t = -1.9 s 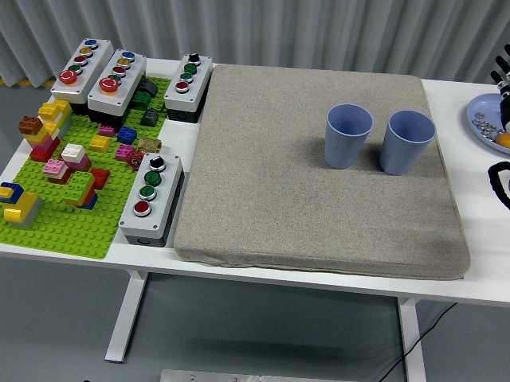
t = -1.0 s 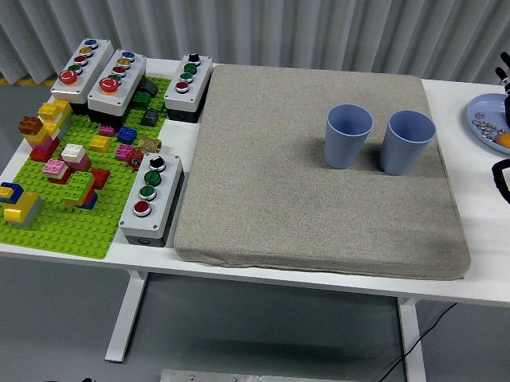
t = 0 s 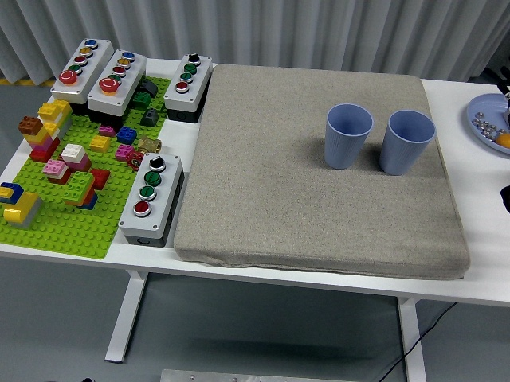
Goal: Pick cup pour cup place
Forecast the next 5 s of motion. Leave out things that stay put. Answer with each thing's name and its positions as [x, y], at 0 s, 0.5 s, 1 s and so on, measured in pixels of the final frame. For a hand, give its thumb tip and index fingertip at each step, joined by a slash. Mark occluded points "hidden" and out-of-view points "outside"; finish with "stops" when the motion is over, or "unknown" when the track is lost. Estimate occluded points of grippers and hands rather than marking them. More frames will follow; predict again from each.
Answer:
right robot hand: [508, 117]/[499, 84] [502, 134]/[493, 113] [459, 142]/[465, 135] [433, 167]/[451, 165] [423, 167]/[444, 166] [418, 166]/[438, 167] [410, 170]/[430, 170] [405, 165]/[426, 165] [402, 161]/[422, 161] [397, 158]/[418, 158] [390, 155]/[413, 153]
left robot hand: [88, 380]/[49, 380] [89, 379]/[50, 380] [90, 380]/[52, 380] [91, 380]/[52, 380] [94, 380]/[54, 380] [97, 380]/[58, 380] [98, 380]/[59, 380] [98, 380]/[59, 380] [99, 380]/[59, 380] [99, 378]/[62, 380] [100, 377]/[64, 380]
human hand on the left: outside outside outside outside outside outside [184, 28]/[182, 33] [252, 35]/[252, 39] [251, 32]/[252, 37] [242, 33]/[243, 38] [246, 35]/[247, 40]
human hand on the right: outside outside outside [451, 32]/[456, 35] [378, 46]/[383, 50] [364, 60]/[366, 64] [340, 38]/[340, 43] [343, 31]/[341, 36] [342, 35]/[339, 41] [341, 39]/[337, 44] [342, 39]/[338, 44]

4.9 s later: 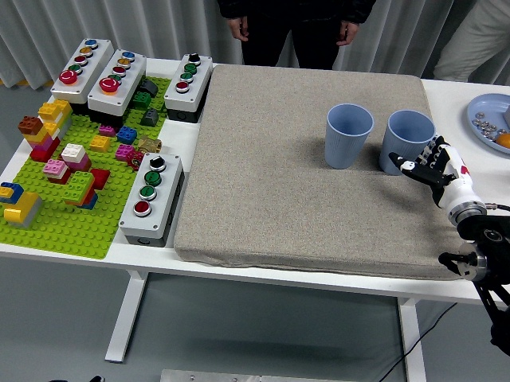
blue plastic cup: [406, 141] [406, 141] [406, 141] [405, 140] [405, 141] [409, 130] [405, 115] [403, 101] [396, 95] [390, 93] [386, 94]
right robot hand: [390, 155]/[414, 154] [389, 153]/[413, 150] [389, 151]/[413, 145] [389, 148]/[414, 140] [389, 147]/[414, 138] [391, 139]/[417, 126] [390, 133]/[414, 104] [389, 124]/[409, 82] [384, 120]/[397, 70] [379, 119]/[386, 64] [379, 120]/[380, 65]

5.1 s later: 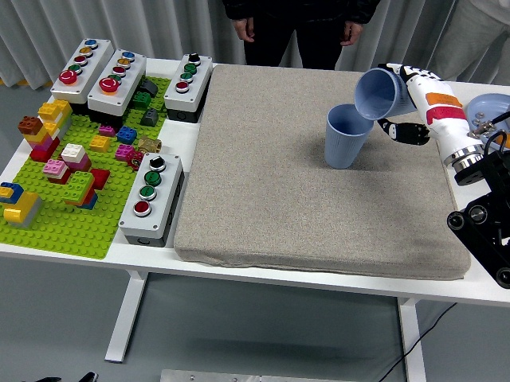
right robot hand: [379, 120]/[379, 65] [379, 119]/[375, 64] [382, 119]/[378, 64] [380, 119]/[376, 65] [380, 116]/[375, 62] [379, 115]/[373, 62] [380, 114]/[371, 61] [381, 114]/[367, 65] [385, 111]/[368, 62] [384, 115]/[370, 66] [384, 119]/[381, 67]

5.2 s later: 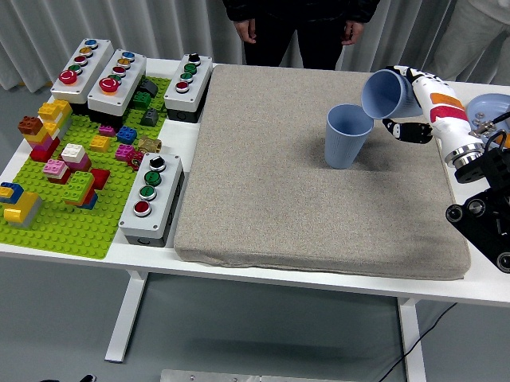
blue plastic cup: [393, 95] [413, 98] [427, 117] [424, 134] [418, 137] [417, 133] [415, 131] [411, 130] [406, 137] stops
blue plastic cup: [347, 135] [347, 135] [347, 135] [347, 135] [347, 135] [347, 135] [347, 135] [347, 135] [347, 135] [344, 132] [339, 127]
right robot hand: [384, 120]/[386, 68] [398, 116]/[423, 83] [408, 126]/[436, 113] [404, 140]/[432, 132] [398, 144]/[426, 136] [398, 139]/[426, 132] [396, 137]/[424, 130] [393, 136]/[420, 127] [389, 140]/[415, 126] [389, 139]/[415, 122] [389, 138]/[415, 116]
human hand on the left: [254, 37]/[255, 43] [254, 37]/[255, 43] [255, 38]/[256, 43] [259, 39]/[260, 45] [269, 43]/[269, 49] [281, 46]/[282, 52] [290, 47]/[293, 53] [304, 50]/[305, 60] [331, 89]/[310, 115] [348, 100]/[322, 131] [343, 96]/[322, 130]
human hand on the right: [347, 39]/[343, 44] [347, 38]/[344, 43] [348, 39]/[345, 43] [352, 41]/[349, 46] [361, 46]/[358, 51] [370, 51]/[368, 56] [370, 53]/[368, 57] [366, 55]/[364, 61] [378, 53]/[375, 57] [385, 48]/[382, 53] [386, 46]/[383, 51]

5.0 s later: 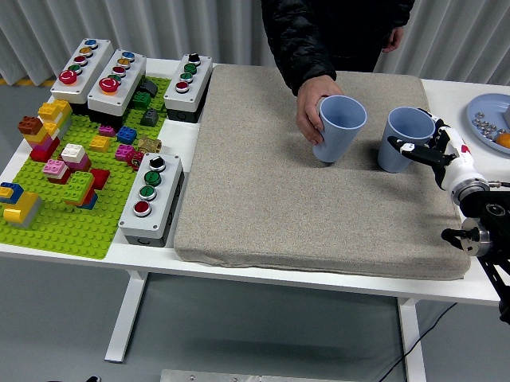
blue plastic cup: [339, 127] [345, 107] [369, 102] [379, 110] [382, 108] [389, 105] [395, 100] [355, 117] [319, 130] stops
right robot hand: [389, 138]/[415, 116] [389, 144]/[416, 137] [396, 149]/[419, 150] [398, 165]/[420, 166] [408, 177]/[431, 176] [435, 143]/[456, 144] [497, 54]/[508, 62] outside outside outside outside
human hand on the left: [343, 96]/[322, 130] [348, 74]/[335, 102] [367, 73]/[379, 92] [386, 84]/[402, 100] [389, 83]/[406, 99] [393, 80]/[416, 92] [389, 76]/[416, 87] [363, 84]/[343, 116] [327, 100]/[299, 127] [316, 91]/[294, 106] [296, 57]/[289, 66]
human hand on the right: [386, 46]/[383, 51] [388, 49]/[386, 54] [388, 49]/[385, 54] [388, 48]/[385, 53] [389, 48]/[386, 53] [390, 47]/[386, 53] [392, 45]/[389, 51] [390, 48]/[387, 53] [393, 48]/[390, 53] [402, 50]/[398, 55] [410, 53]/[408, 60]

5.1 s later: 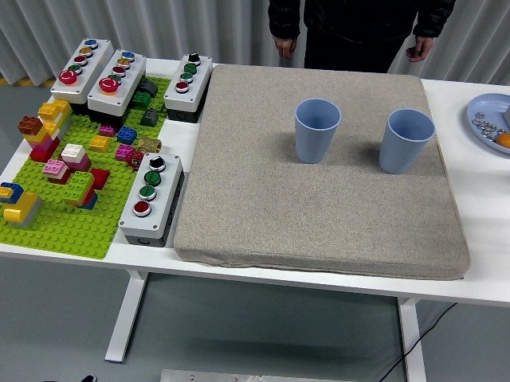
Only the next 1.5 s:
human hand on the left: [292, 50]/[288, 58] [321, 52]/[320, 61] [367, 52]/[365, 63] [443, 61]/[446, 72]
human hand on the right: [411, 54]/[410, 60] [398, 28]/[394, 33] outside [487, 52]/[488, 55]

